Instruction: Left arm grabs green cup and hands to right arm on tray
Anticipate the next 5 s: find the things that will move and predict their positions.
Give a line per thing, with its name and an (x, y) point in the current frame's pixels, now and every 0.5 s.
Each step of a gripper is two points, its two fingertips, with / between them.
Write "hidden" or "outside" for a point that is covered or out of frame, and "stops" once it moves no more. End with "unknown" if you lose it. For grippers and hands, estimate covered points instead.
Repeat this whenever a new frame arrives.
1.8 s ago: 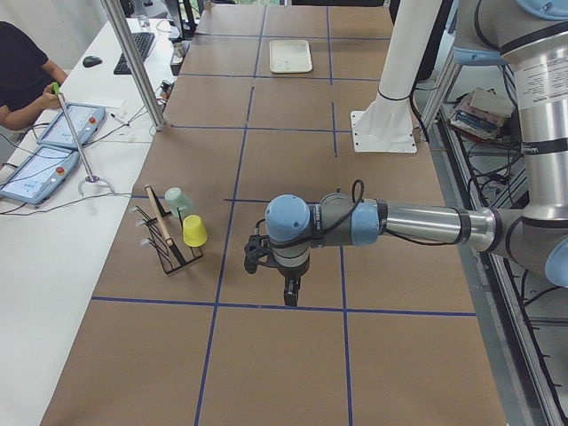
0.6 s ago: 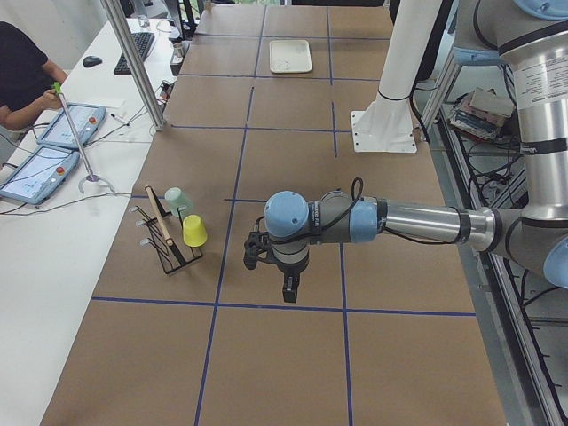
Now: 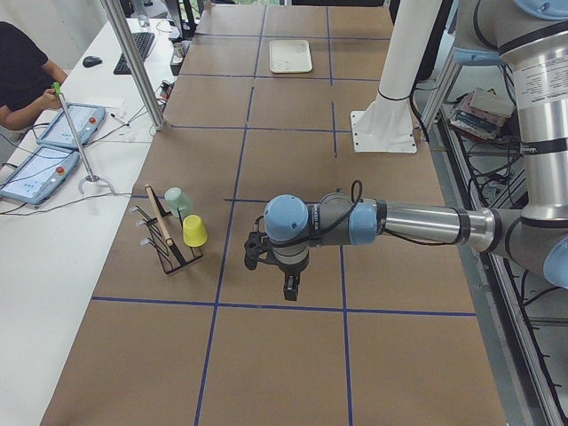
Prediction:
robot's left gripper: (293, 292)/(298, 261) (287, 284)/(293, 253) (266, 251)/(271, 222) (233, 208)/(238, 183) (201, 195)/(205, 174) (185, 195)/(187, 176) (178, 199)/(181, 180) (178, 203)/(180, 183) (178, 208)/(180, 188) (180, 209)/(182, 192) (175, 200)/(177, 186)

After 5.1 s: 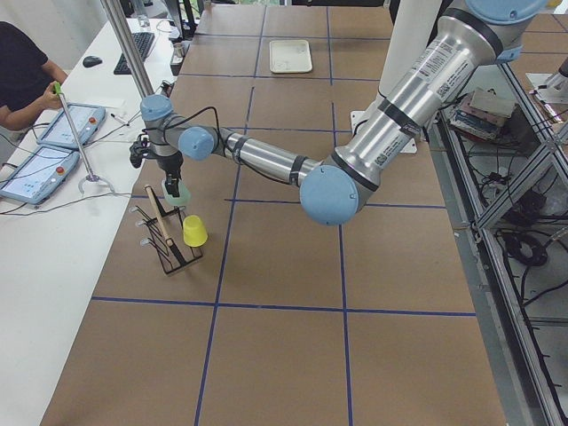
pale green cup: (176, 192) (184, 173) (197, 154) (220, 137) (240, 122) hidden hidden hidden hidden (315, 64) (320, 61)
robot's left gripper: (177, 196)/(179, 182) (189, 173)/(190, 159) (208, 156)/(207, 142) (238, 142)/(235, 129) (247, 125)/(242, 111) (256, 109)/(251, 93) (274, 97)/(272, 80) (291, 88)/(288, 72) (308, 82)/(305, 66) (321, 75)/(317, 60) (328, 71)/(323, 56)
robot's right gripper: (309, 7)/(305, 2) (309, 7)/(305, 2) (305, 13)/(302, 9) (292, 25)/(289, 21) (282, 41)/(280, 38) (289, 55)/(288, 59) (298, 49)/(299, 60) (310, 39)/(313, 58) (313, 35)/(316, 56) (315, 34)/(319, 55) (317, 34)/(321, 56)

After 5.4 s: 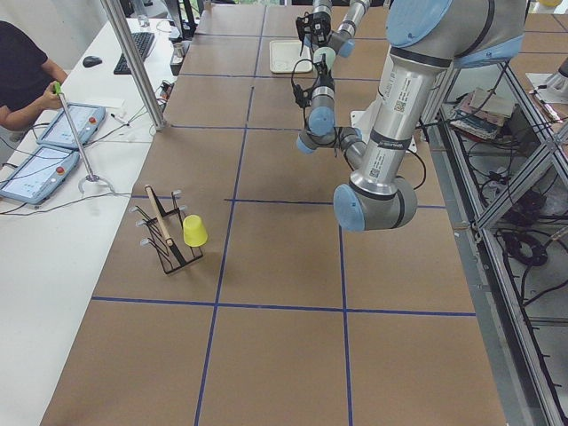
pale green cup: (324, 58) (324, 58) (324, 59) (319, 58) (308, 55) (296, 51) (280, 48) (275, 43) (277, 37) (279, 32) (284, 37)
robot's left gripper: (327, 69)/(323, 55) (327, 69)/(322, 55) (325, 70)/(320, 54) (323, 74)/(316, 54) (322, 77)/(315, 57) (321, 79)/(313, 59) (310, 86)/(303, 66) (286, 106)/(281, 84) (268, 129)/(264, 108) (258, 143)/(254, 122) (261, 151)/(262, 133)
robot's right gripper: (319, 36)/(323, 57) (321, 41)/(324, 58) (322, 54)/(322, 57) (322, 54)/(322, 56) (311, 45)/(311, 47) (295, 47)/(295, 48) (280, 44)/(280, 45) (267, 37)/(267, 37) (273, 32)/(273, 31) (284, 32)/(284, 32) (292, 39)/(292, 38)

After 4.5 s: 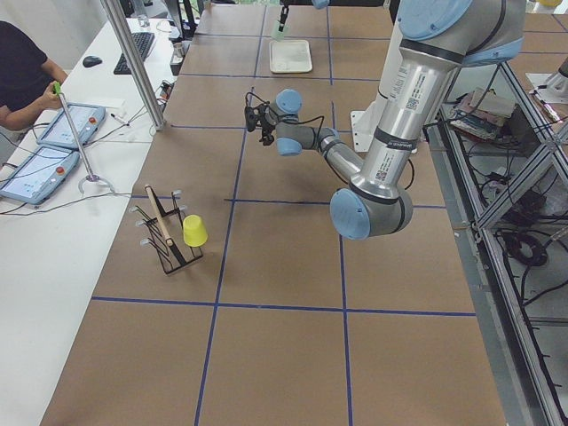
pale green cup: (279, 31) (284, 37) (289, 42) (293, 48) (292, 48) stops
robot's left gripper: (258, 142)/(255, 121) (261, 151)/(260, 133) (267, 156)/(269, 139) (268, 155)/(270, 138) (268, 154)/(270, 137) (268, 153)/(270, 136) (268, 152)/(270, 135) (269, 149)/(271, 132) (270, 151)/(273, 133) (265, 170)/(272, 152) (255, 218)/(266, 195)
robot's right gripper: (283, 32)/(283, 32) (292, 38)/(292, 37) (294, 45)/(294, 45) (295, 48)/(295, 47) (290, 46)/(290, 46) (290, 48)/(290, 47) (291, 50)/(290, 47) (291, 48)/(288, 40) (287, 28)/(285, 19) (291, 15)/(289, 6) (297, 12)/(295, 4)

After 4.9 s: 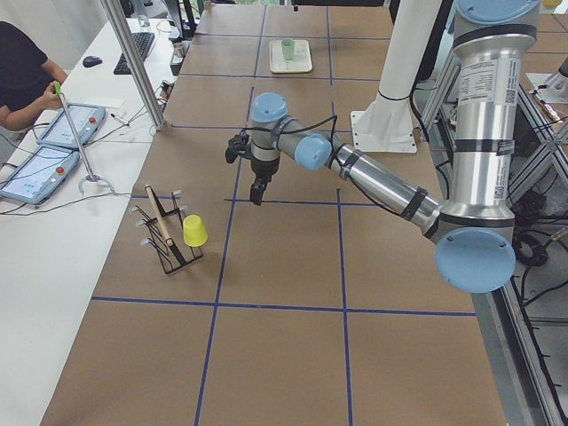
robot's left gripper: (257, 202)/(267, 181) (259, 248)/(269, 221) (258, 276)/(269, 247) (267, 291)/(277, 261) (272, 292)/(279, 261) (274, 296)/(280, 264) (274, 297)/(279, 265) (275, 301)/(279, 269) (277, 304)/(279, 271) (282, 304)/(285, 271) (284, 304)/(286, 271)

